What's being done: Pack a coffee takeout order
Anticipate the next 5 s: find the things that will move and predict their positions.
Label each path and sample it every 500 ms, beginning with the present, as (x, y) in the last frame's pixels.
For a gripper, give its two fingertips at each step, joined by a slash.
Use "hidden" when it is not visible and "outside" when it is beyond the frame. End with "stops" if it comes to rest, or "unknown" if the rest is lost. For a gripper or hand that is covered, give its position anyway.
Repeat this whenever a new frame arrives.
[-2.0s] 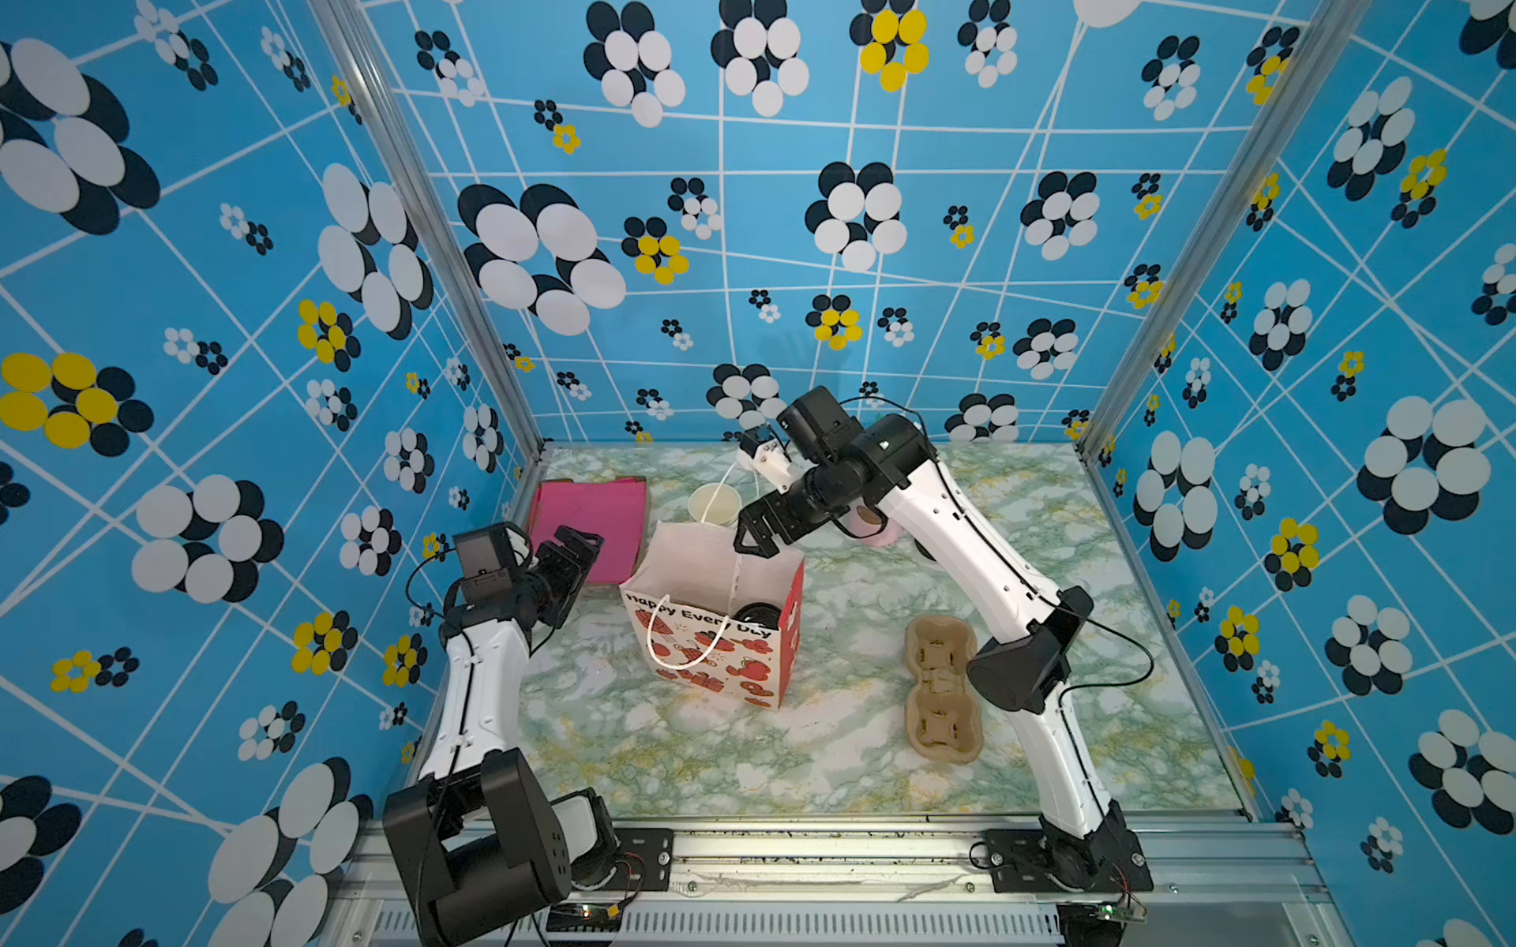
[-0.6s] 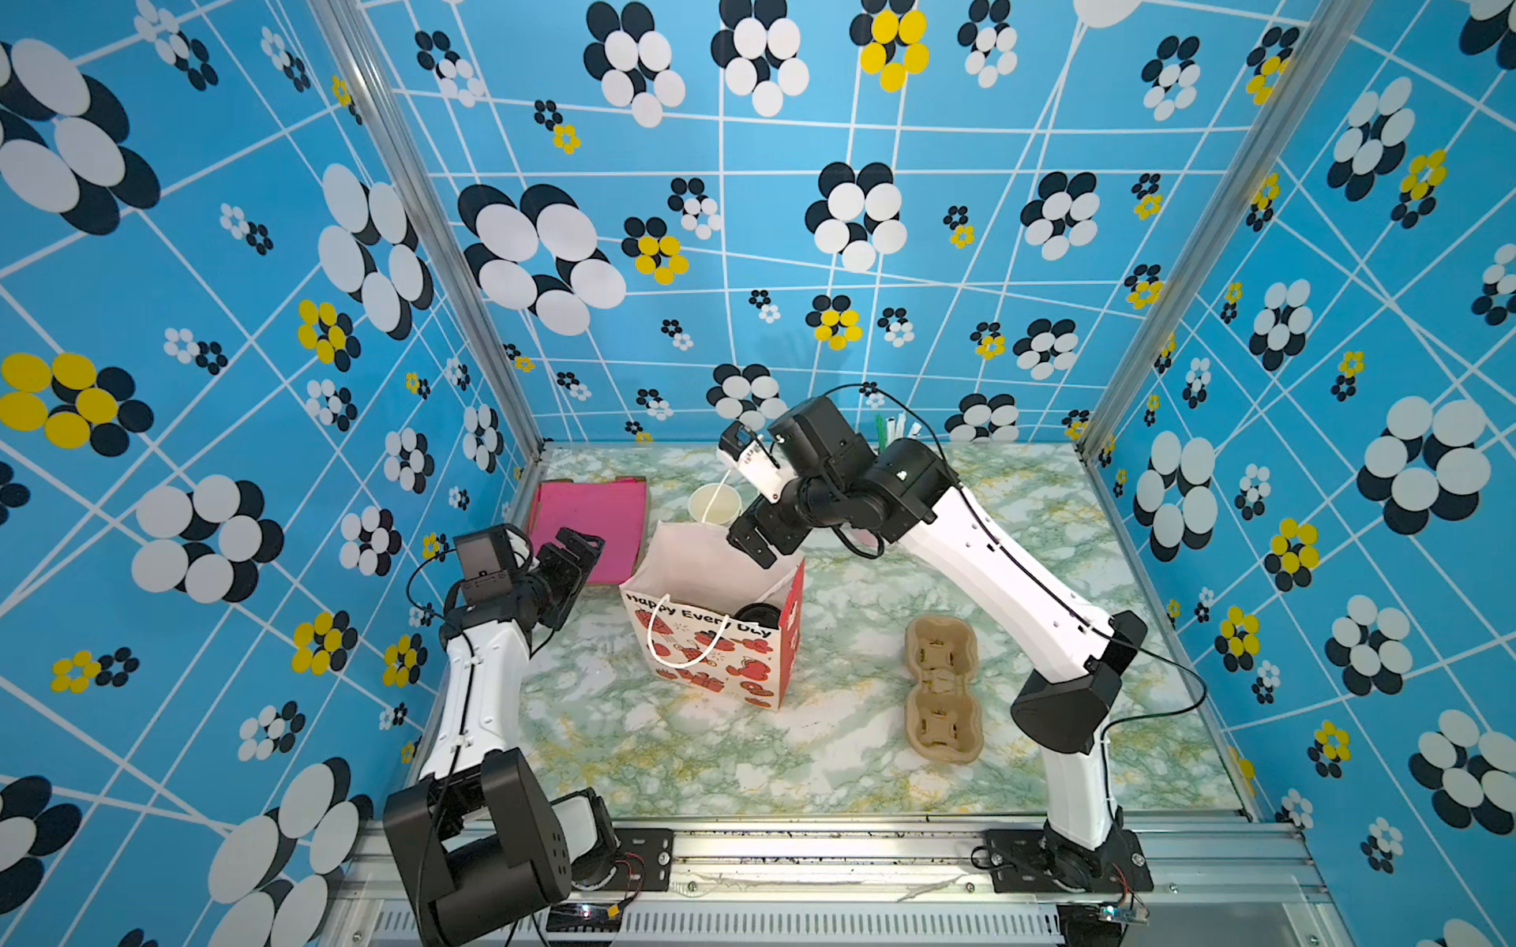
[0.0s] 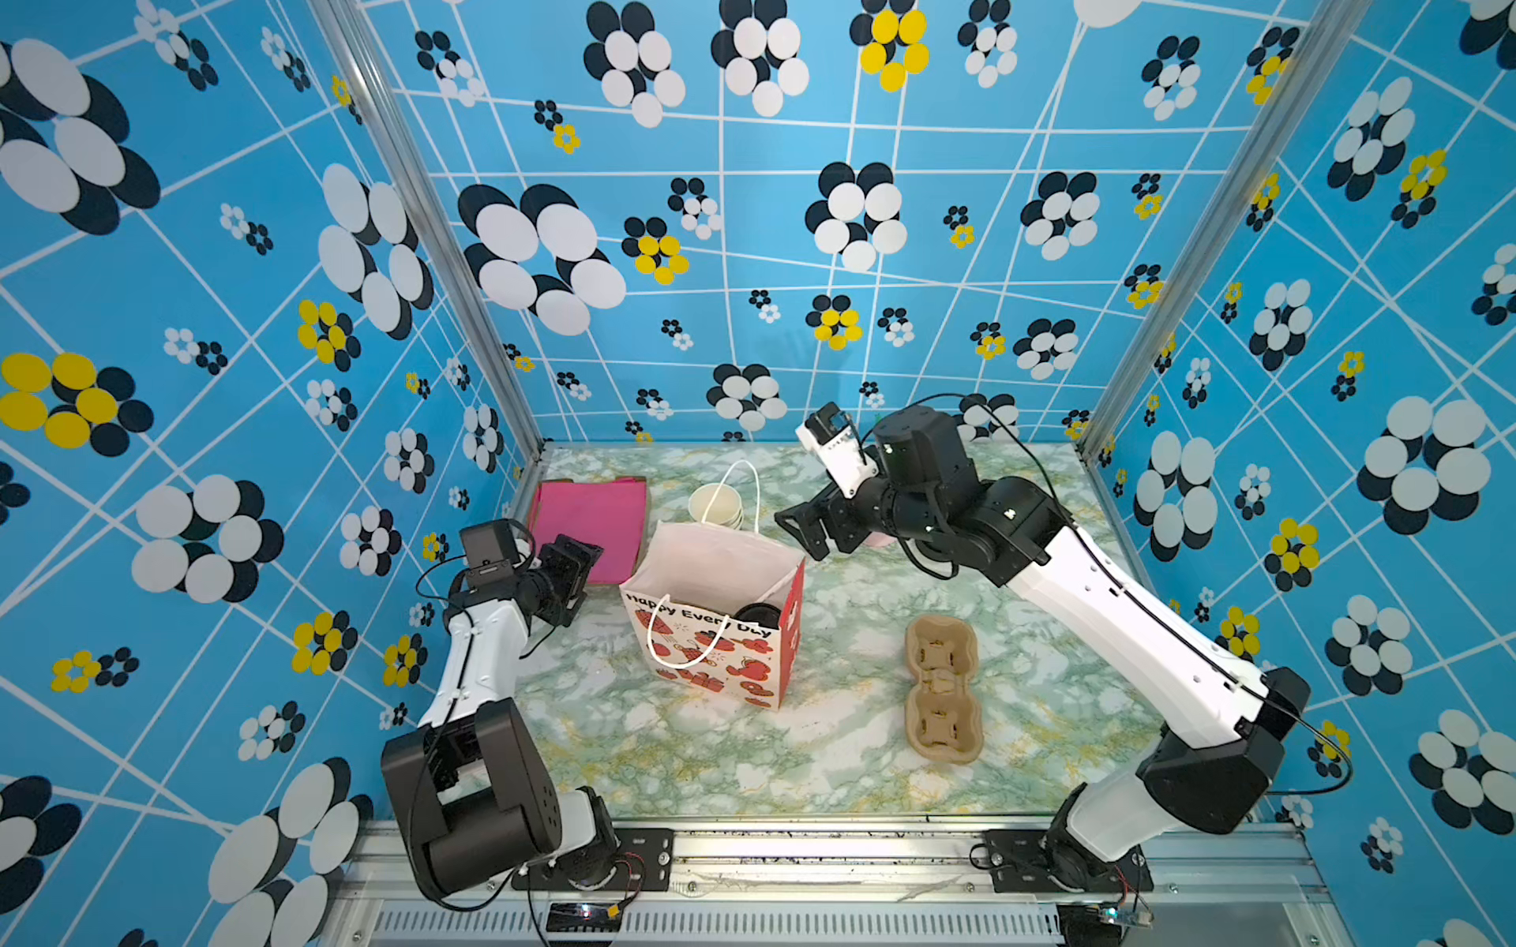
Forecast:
robot's left gripper: (584, 587)/(598, 547) (598, 583)/(610, 547) (610, 582)/(621, 549) (614, 576)/(622, 551) (613, 571)/(621, 548) (609, 567)/(617, 544) (607, 577)/(616, 553) (607, 574)/(614, 556) (605, 569)/(612, 553) (592, 580)/(598, 563) (594, 576)/(598, 563)
robot's right gripper: (777, 518)/(826, 475) (785, 528)/(835, 490) (791, 529)/(842, 492) stops

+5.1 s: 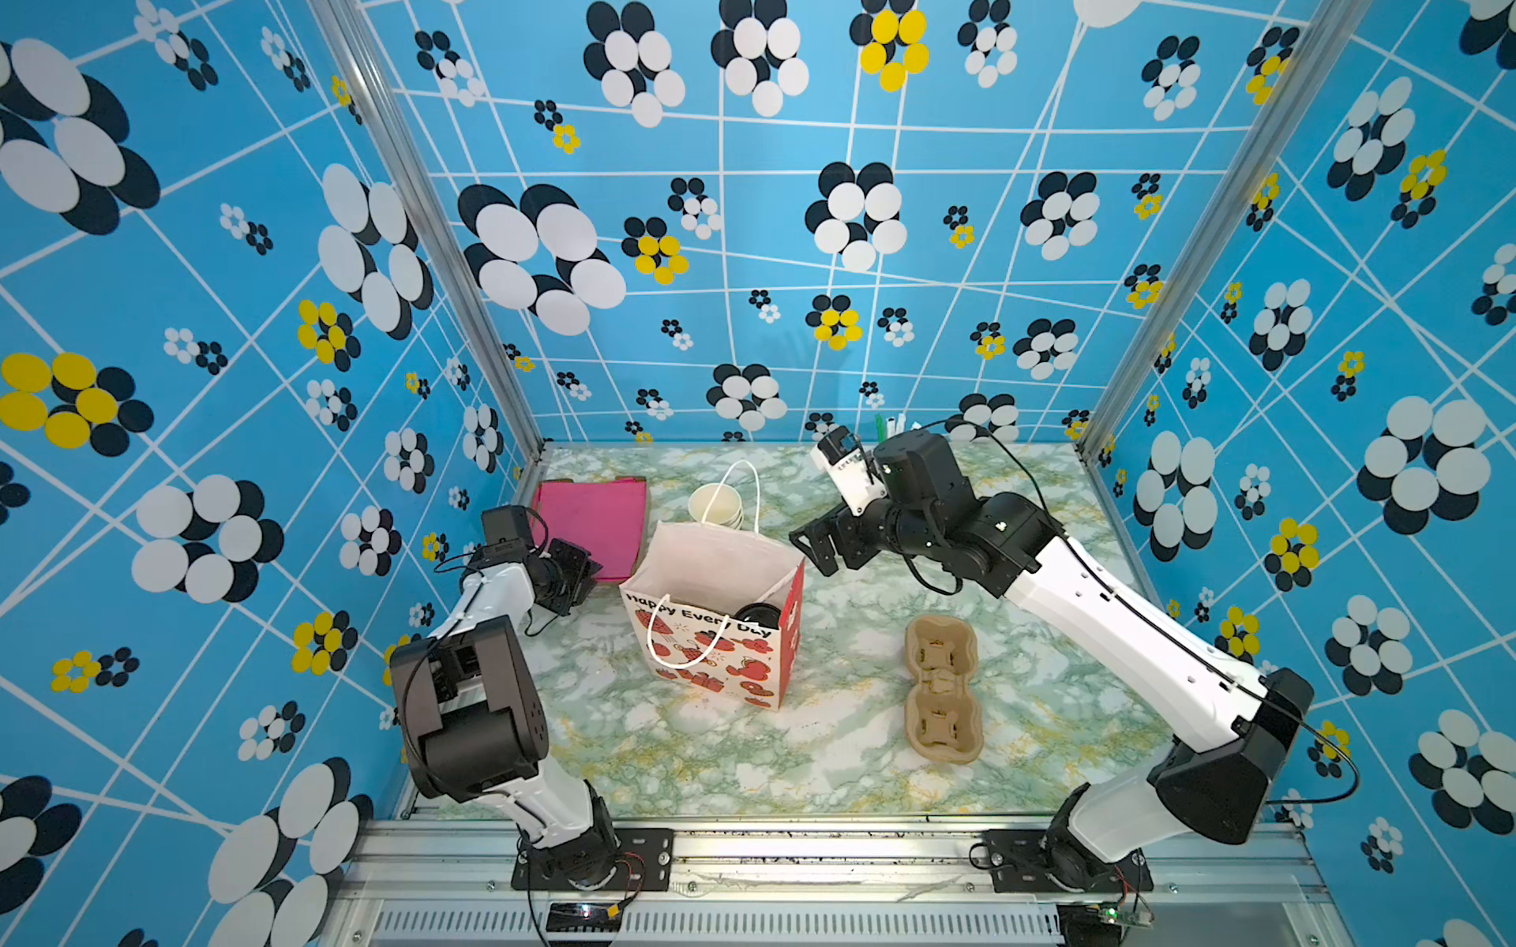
robot's left gripper: (594, 575)/(598, 562) (594, 563)/(595, 559) (589, 546)/(589, 546) (566, 550)/(566, 550) (566, 568)/(568, 565) (502, 559)/(528, 534) (490, 570)/(521, 549) (497, 567)/(524, 551) (499, 568)/(519, 557) stops

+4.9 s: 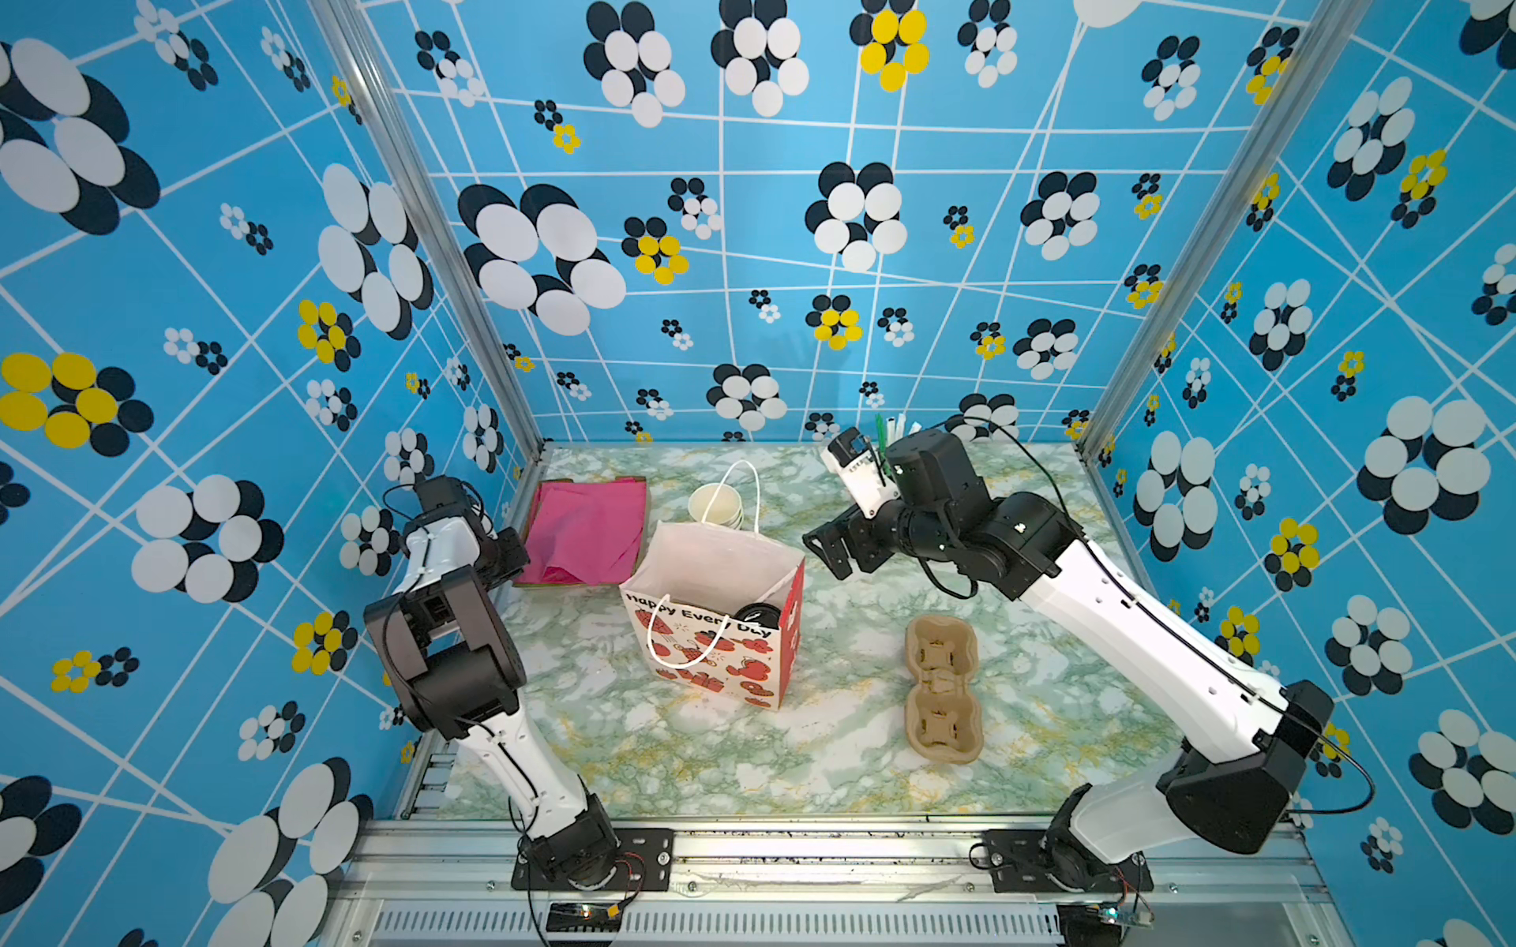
robot's left gripper: (508, 569)/(517, 564) (511, 568)/(512, 568) (516, 566)/(516, 566) (544, 551)/(544, 550) (507, 553)/(521, 545) (503, 558)/(517, 549) (502, 570)/(516, 561) (506, 574)/(518, 566) (509, 576)/(518, 569) (516, 572)/(518, 570) (522, 569)/(522, 569)

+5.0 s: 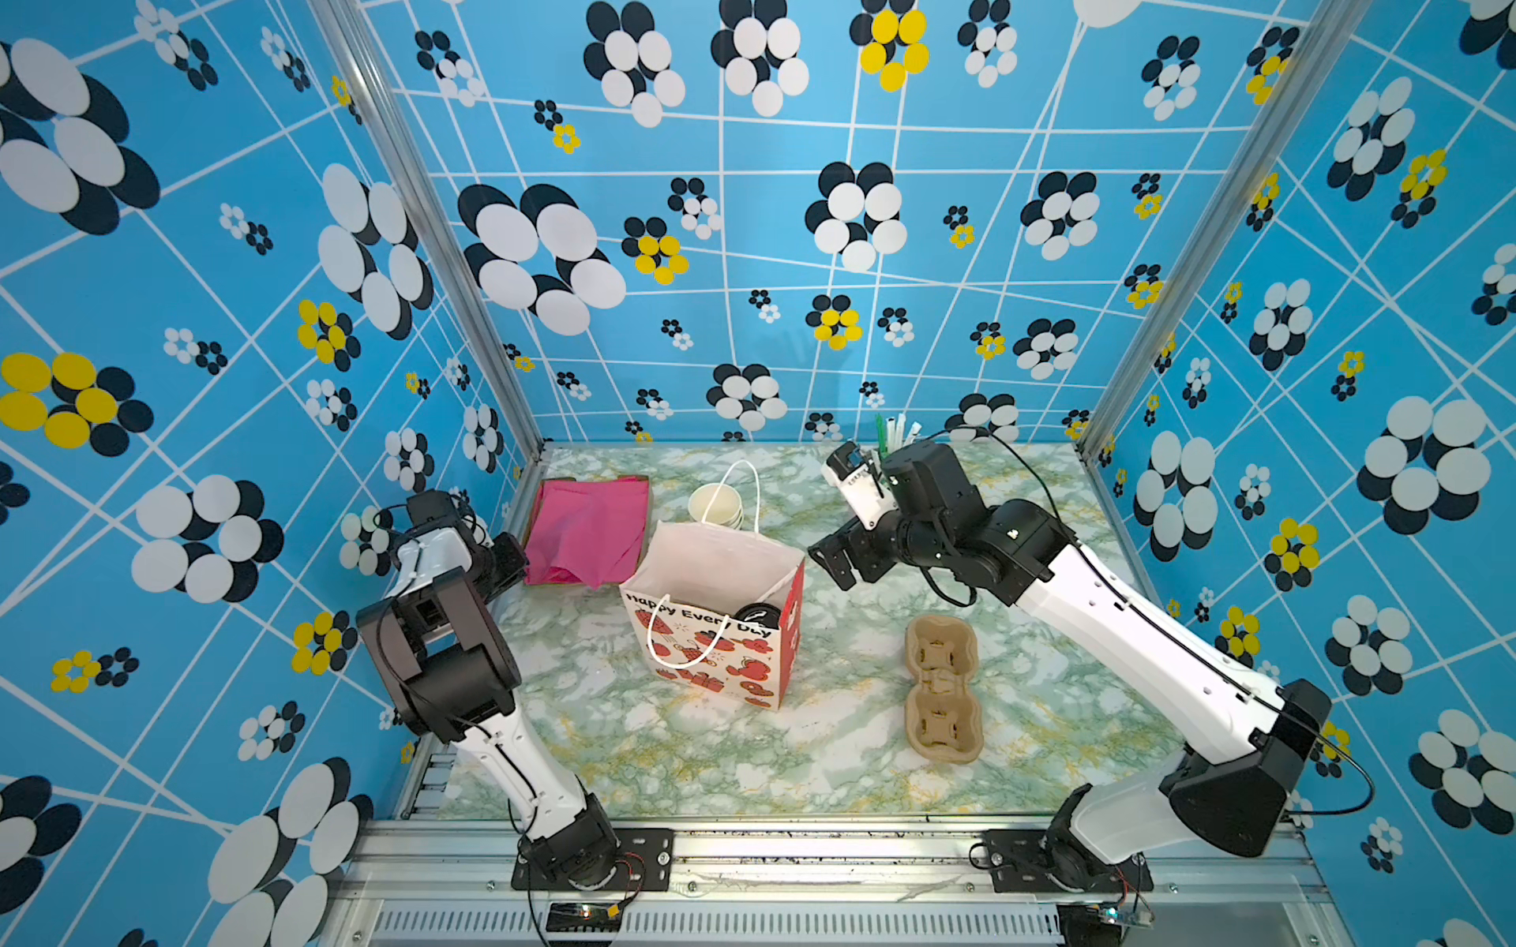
robot's left gripper: (522, 569)/(522, 569) (531, 546)/(531, 546) (563, 529)/(563, 529) (558, 489)/(558, 489) (528, 491)/(528, 491) (536, 506)/(536, 506) (611, 497)/(611, 497) (605, 504)/(605, 504) (530, 451)/(530, 451) (517, 448)/(540, 438) (572, 475)/(617, 465)
robot's right gripper: (811, 552)/(861, 512) (814, 558)/(864, 518) (814, 558)/(864, 518) (817, 565)/(867, 525) (818, 567)/(868, 526) (818, 567)/(868, 527) (828, 575)/(877, 534) stops

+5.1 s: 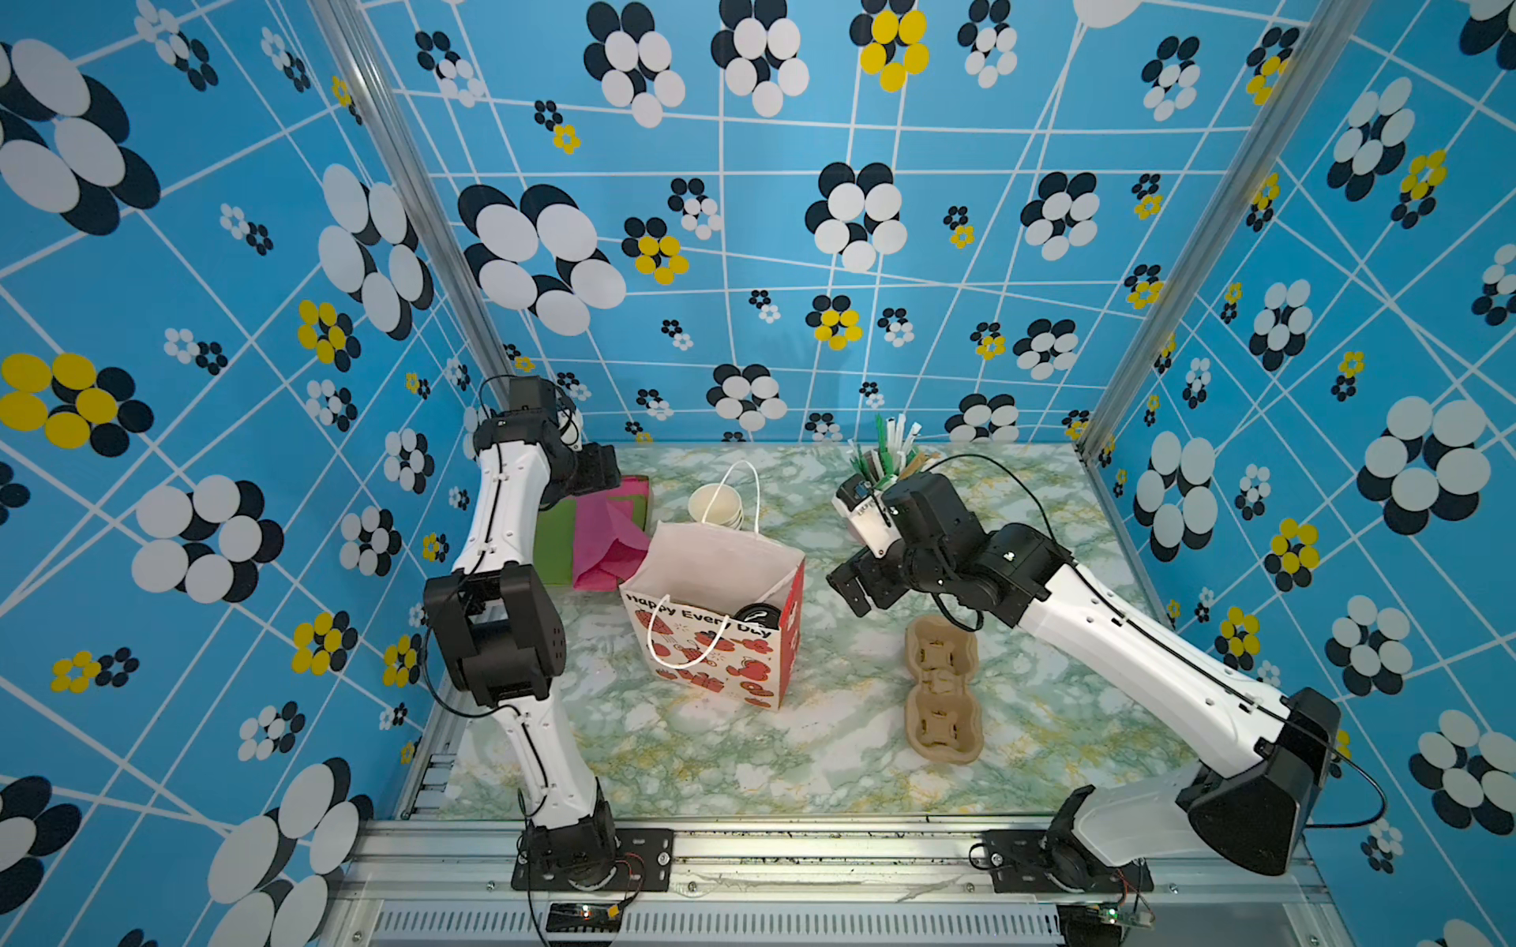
pink napkin: (606, 537) (597, 529) (550, 488) (583, 499) (612, 513) (612, 518) stops
robot's left gripper: (573, 482)/(618, 472) (596, 495)/(603, 494) (533, 426)/(533, 426) (601, 445)/(601, 445) (639, 484)/(639, 484) (610, 506)/(611, 506) (585, 488)/(612, 486) (602, 473)/(638, 473) (614, 504)/(646, 507) stops

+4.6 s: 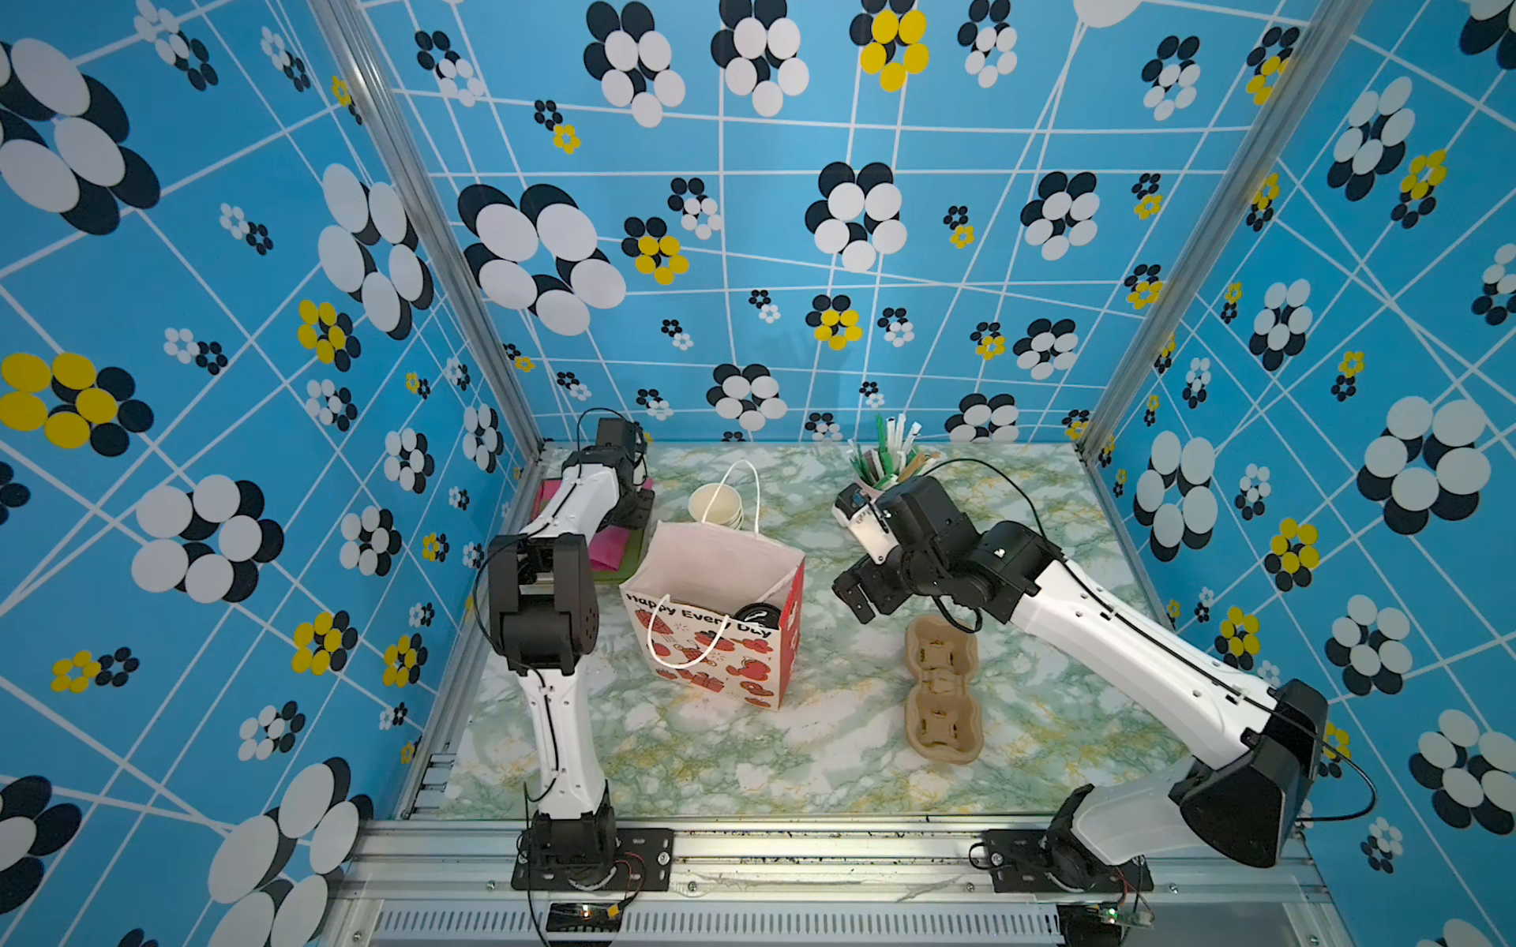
pink napkin: (609, 528) (609, 528) (604, 526) (596, 524) (622, 481) (692, 435) (741, 466) (751, 480) stops
robot's left gripper: (618, 509)/(634, 512) (618, 508)/(638, 513) (614, 514)/(634, 518) (622, 511)/(623, 511) (611, 412)/(612, 412) (677, 418)/(677, 419) (728, 476)/(728, 477) (739, 490)/(739, 491) (741, 494)/(741, 494) (727, 473)/(743, 526) (730, 491)/(744, 546)
robot's right gripper: (836, 590)/(885, 549) (836, 590)/(885, 548) (838, 588)/(886, 547) (839, 587)/(888, 546) (842, 565)/(894, 524) (807, 489)/(854, 432) (797, 454)/(833, 385) (781, 479)/(795, 412) (767, 463)/(768, 451) (762, 458)/(762, 457) (753, 461)/(754, 459)

